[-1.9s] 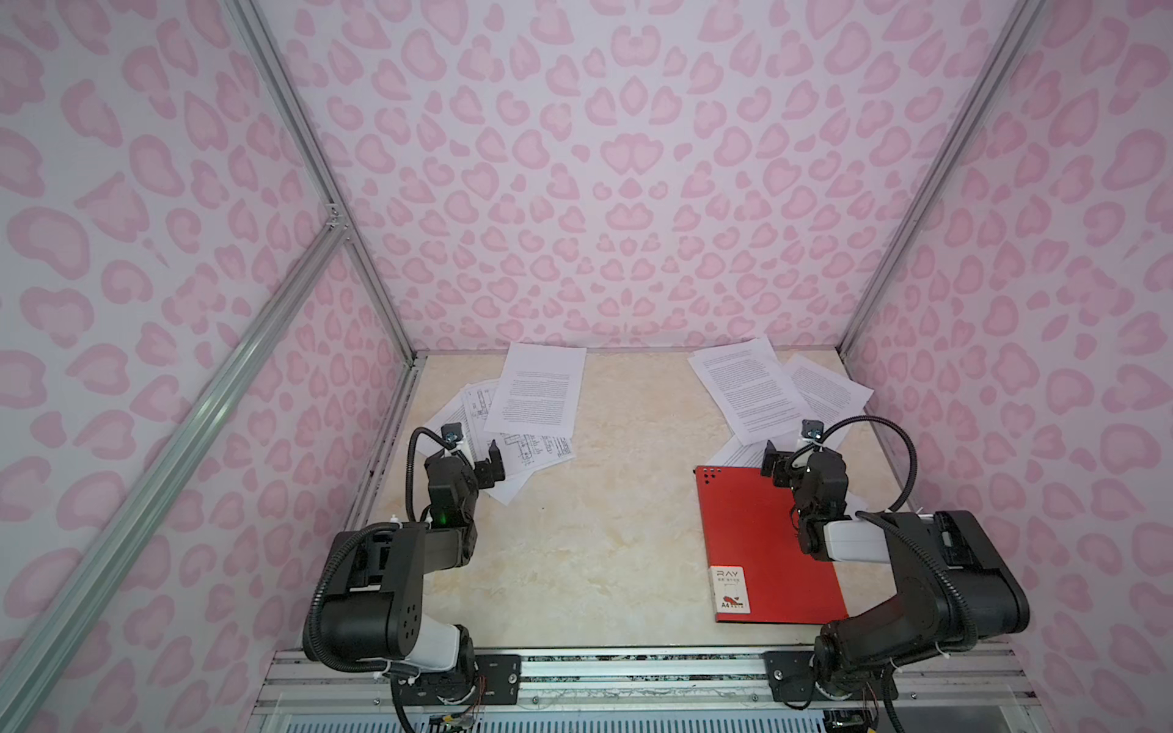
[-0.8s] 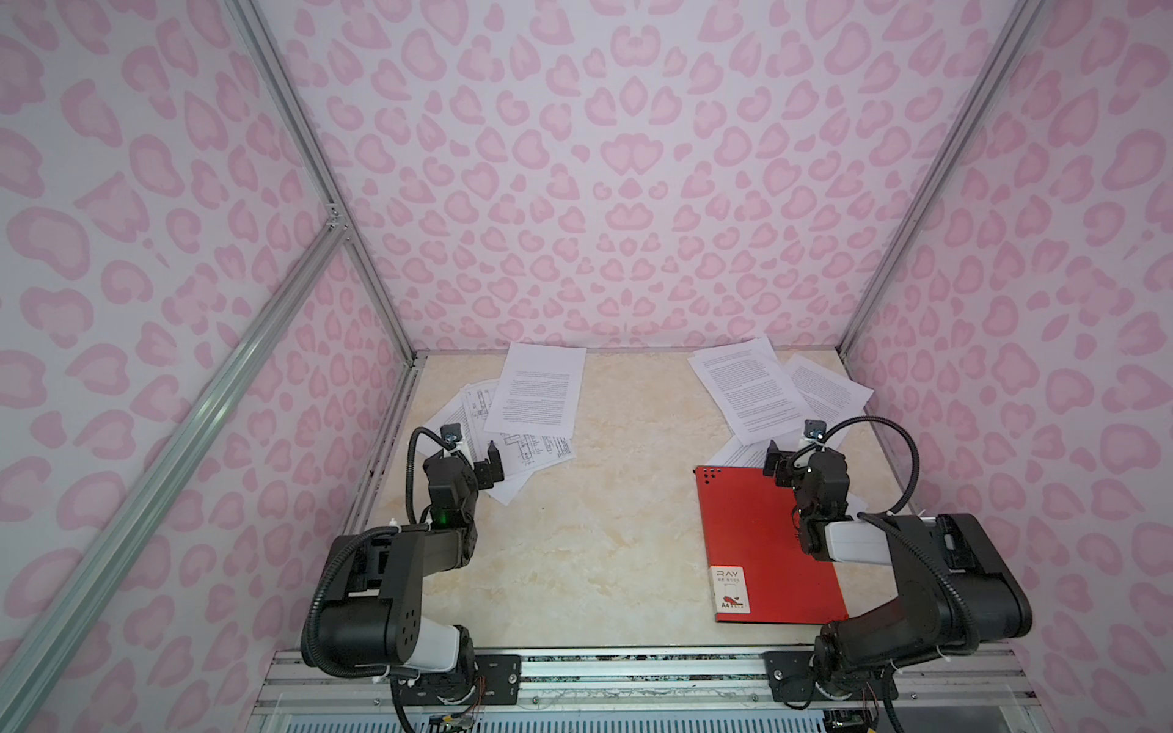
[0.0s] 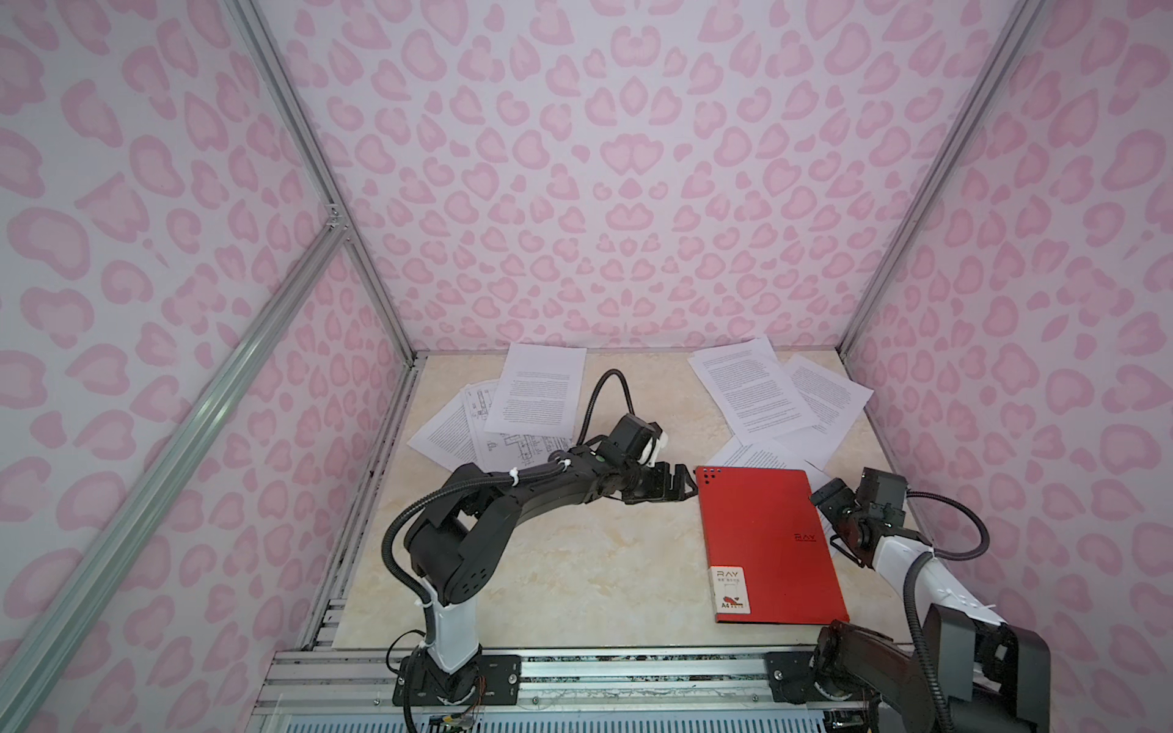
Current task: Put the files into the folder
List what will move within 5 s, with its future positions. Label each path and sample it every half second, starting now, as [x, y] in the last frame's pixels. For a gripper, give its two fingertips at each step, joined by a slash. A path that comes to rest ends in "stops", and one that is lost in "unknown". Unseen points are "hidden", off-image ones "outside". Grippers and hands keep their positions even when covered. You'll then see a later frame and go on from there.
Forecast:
red folder with black interior: [768, 542] [757, 538] [713, 528] [680, 520] [681, 517] [681, 503] [657, 502] [614, 508] stops
overlapping white printed sheets: [779, 482] [753, 478] [719, 467] [698, 460] stops
robot's left gripper: [657, 491]/[695, 487] [687, 517]/[720, 508] [655, 487]/[678, 473] [605, 482]/[634, 470] [625, 507]/[653, 500] [624, 495]/[652, 479] [559, 436]/[595, 419] [449, 440]/[485, 412] [547, 528]/[583, 510] stops
robot's right gripper: [820, 490]/[849, 526] [791, 498]/[819, 530] [728, 492]/[753, 518] [710, 480]/[734, 503] [709, 473]/[734, 493] [684, 455]/[704, 471] [629, 442]/[652, 445] [563, 441]/[585, 440] [630, 521]/[640, 520] [621, 524]/[629, 523] [620, 523]/[625, 523]

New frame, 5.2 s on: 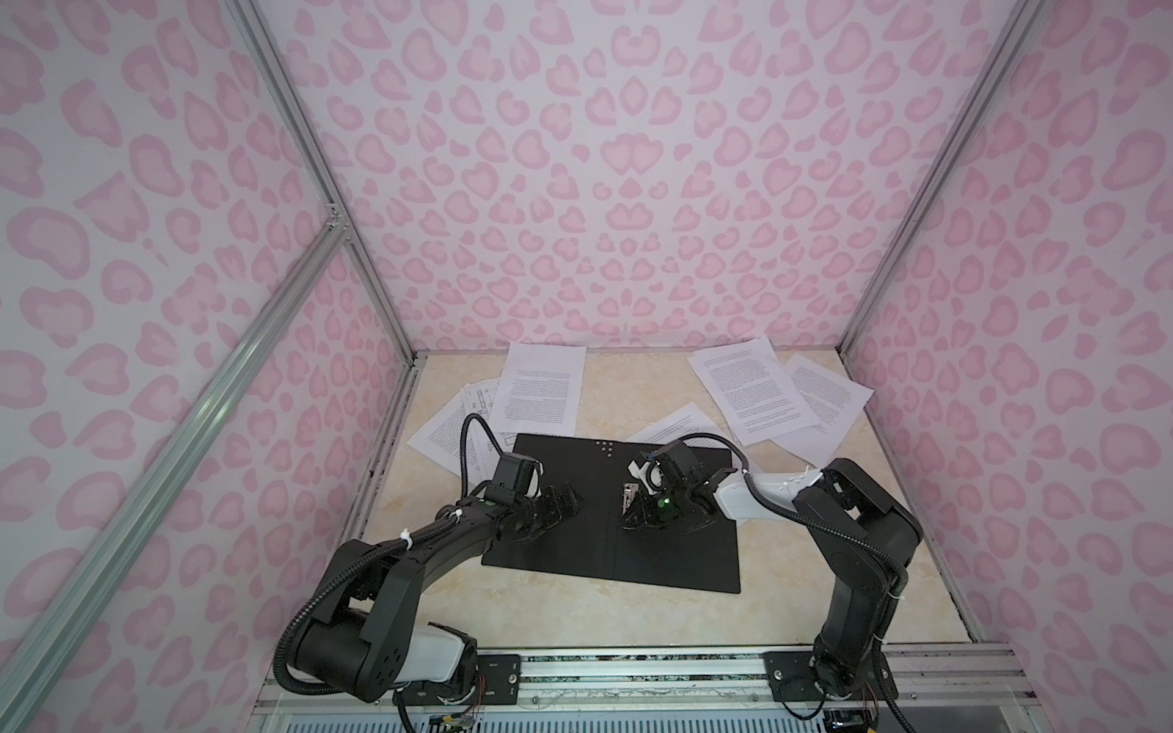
red folder with black interior: [616, 511] [617, 512] [619, 513] [619, 513] [619, 513] [633, 515] [648, 522] [651, 541] stops
white sheet with printed text: [537, 388] [539, 388] [542, 388] [543, 388] [543, 388] [543, 388] [543, 388] [543, 388] [543, 388] [548, 391] [572, 399]
robot's left gripper: [549, 527]/[583, 508] [550, 524]/[582, 504] [550, 523]/[582, 503] [499, 512]/[538, 487] [477, 530]/[518, 506] [509, 532]/[549, 515] [526, 558]/[568, 545] [503, 513]/[546, 488] [485, 417]/[511, 396] [498, 409]/[520, 393] [526, 412]/[538, 397]
robot's right gripper: [621, 522]/[624, 523] [632, 518]/[634, 519] [639, 509]/[640, 509] [680, 524]/[687, 527] [724, 509]/[750, 522] [729, 500]/[754, 514] [739, 503]/[763, 517] [739, 488]/[765, 503] [690, 456]/[713, 465] [680, 448]/[702, 456] [684, 463]/[704, 470]

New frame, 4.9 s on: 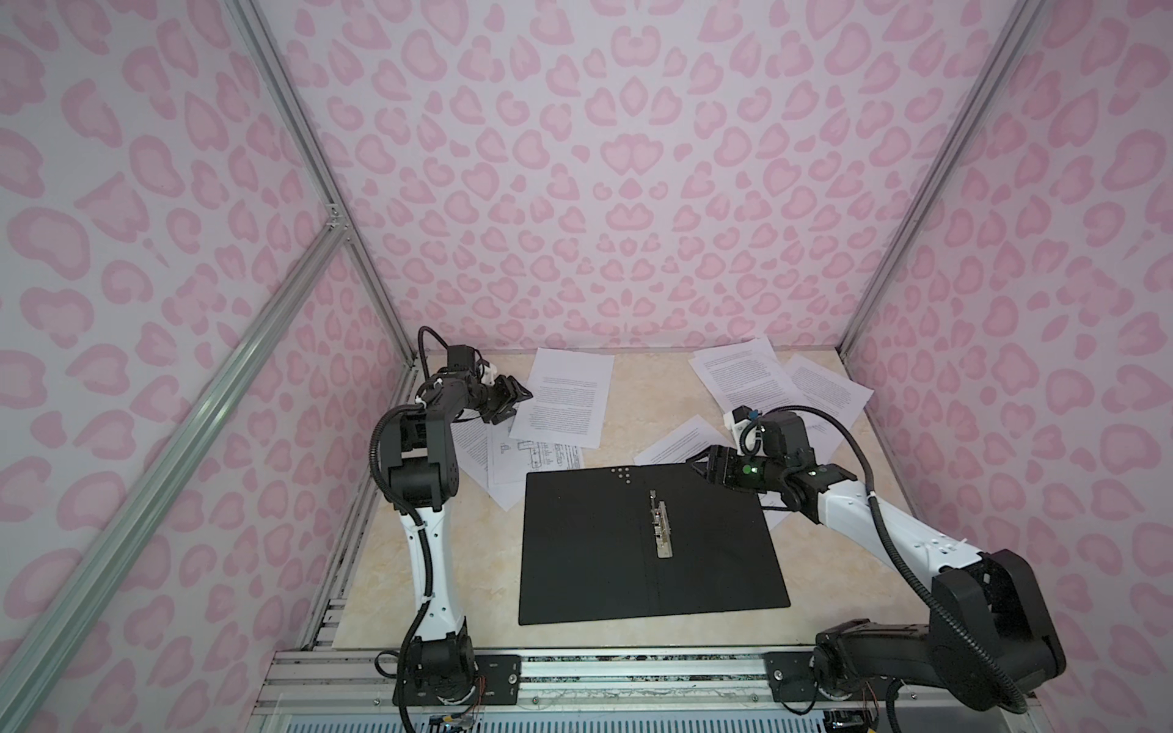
white sheet with printed text: [565, 398] [594, 401] [604, 394] [605, 401] [610, 410] [651, 404] [707, 391] [697, 403] [674, 412] [684, 401] [706, 398]
robot's left gripper: [518, 411]/[533, 395] [550, 417]/[560, 405] [568, 413]/[570, 410] [579, 417]/[579, 416] [592, 375]/[593, 375] [645, 365]/[646, 364] [688, 348]/[689, 348] [675, 371]/[675, 370] [645, 384]/[645, 383] [673, 359]/[673, 358] [691, 357]/[691, 356]
robot's right gripper: [686, 462]/[708, 469] [683, 463]/[702, 469] [682, 469]/[701, 477] [696, 440]/[723, 452] [700, 421]/[719, 440] [710, 408]/[719, 433] [721, 395]/[717, 422] [713, 378]/[702, 399] [700, 390]/[694, 401] [701, 398]/[692, 424] [702, 388]/[690, 414]

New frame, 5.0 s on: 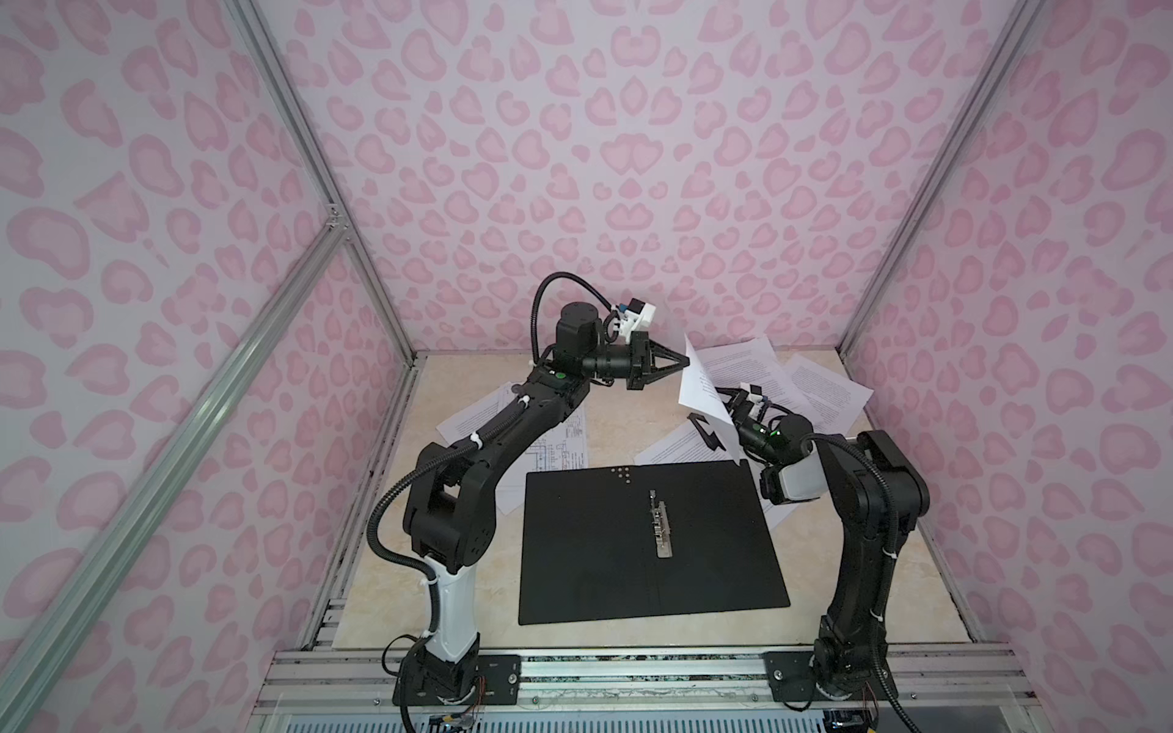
white sheet with printed text: [707, 398] [687, 416] [681, 423] [695, 460] [709, 498] [720, 530] stops
robot's left gripper: [690, 362]/[690, 361] [658, 389]/[658, 388] [640, 405]/[641, 404] [575, 461]/[603, 448] [562, 522]/[594, 504] stops
robot's right gripper: [702, 388]/[690, 413] [701, 388]/[693, 404] [691, 401]/[691, 401] [705, 420]/[705, 421] [739, 492]/[739, 492] [749, 507]/[750, 508] stops

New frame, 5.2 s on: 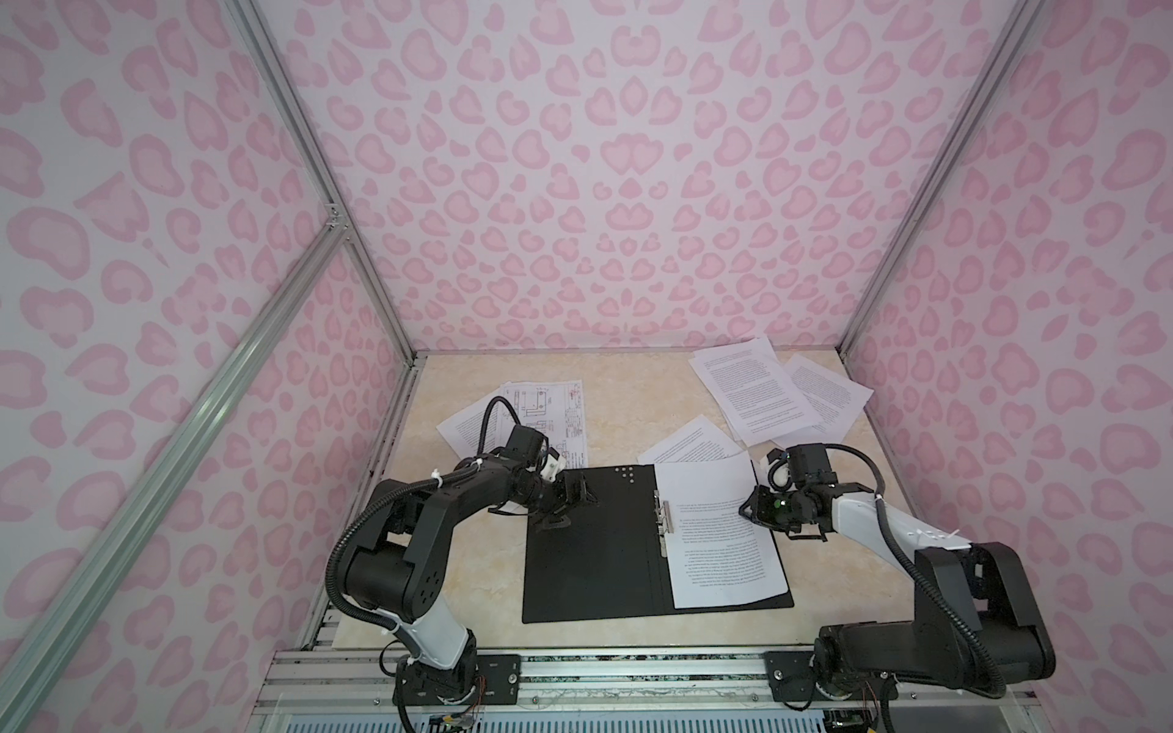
robot's left gripper: [570, 522]/[601, 503] [566, 500]/[598, 482] [486, 455]/[519, 428] [490, 430]/[516, 410] [501, 428]/[524, 408] [517, 420]/[530, 403] [517, 417]/[531, 398] [520, 429]/[531, 416] [517, 419]/[532, 399] [521, 429]/[540, 407] [525, 403]/[542, 385]
robot's right gripper: [739, 511]/[748, 514] [748, 499]/[779, 511] [681, 460]/[708, 461] [597, 438]/[620, 436] [575, 437]/[596, 437] [564, 434]/[583, 435] stops

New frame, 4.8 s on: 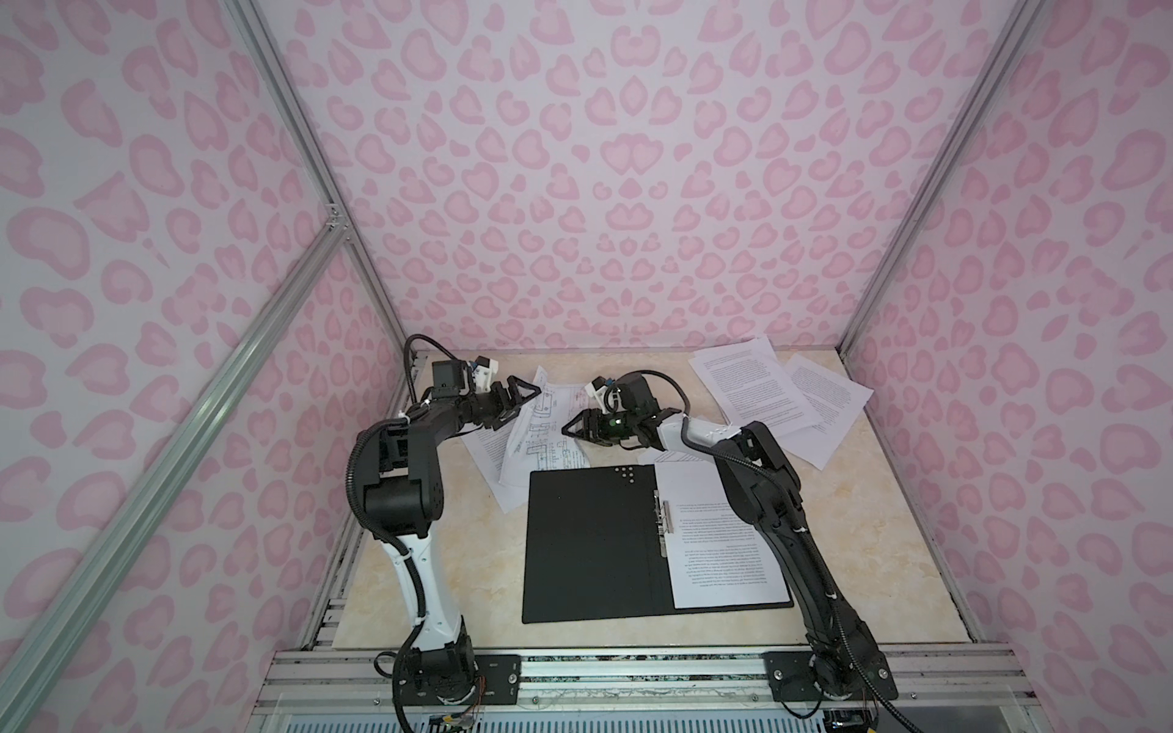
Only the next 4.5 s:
white sheet with technical drawing: [548, 427] [540, 427] [531, 427] [526, 432] [531, 427] [544, 364] [579, 347] [621, 341] [657, 354] [689, 379]
robot's left gripper: [523, 410]/[541, 391] [525, 404]/[542, 387] [515, 415]/[524, 407] [506, 419]/[517, 406] [508, 409]/[509, 408] [535, 319]/[536, 319] [622, 330]/[623, 330] [622, 303]/[623, 302] [597, 311]/[599, 307] [550, 390]/[573, 373]
robot's right gripper: [562, 432]/[576, 436] [561, 432]/[574, 436] [563, 430]/[575, 435] [563, 430]/[575, 436] [570, 428]/[584, 434] [630, 393]/[652, 397] [675, 372]/[690, 377] [679, 342]/[674, 341] [674, 338]/[674, 338] [719, 370]/[719, 370]

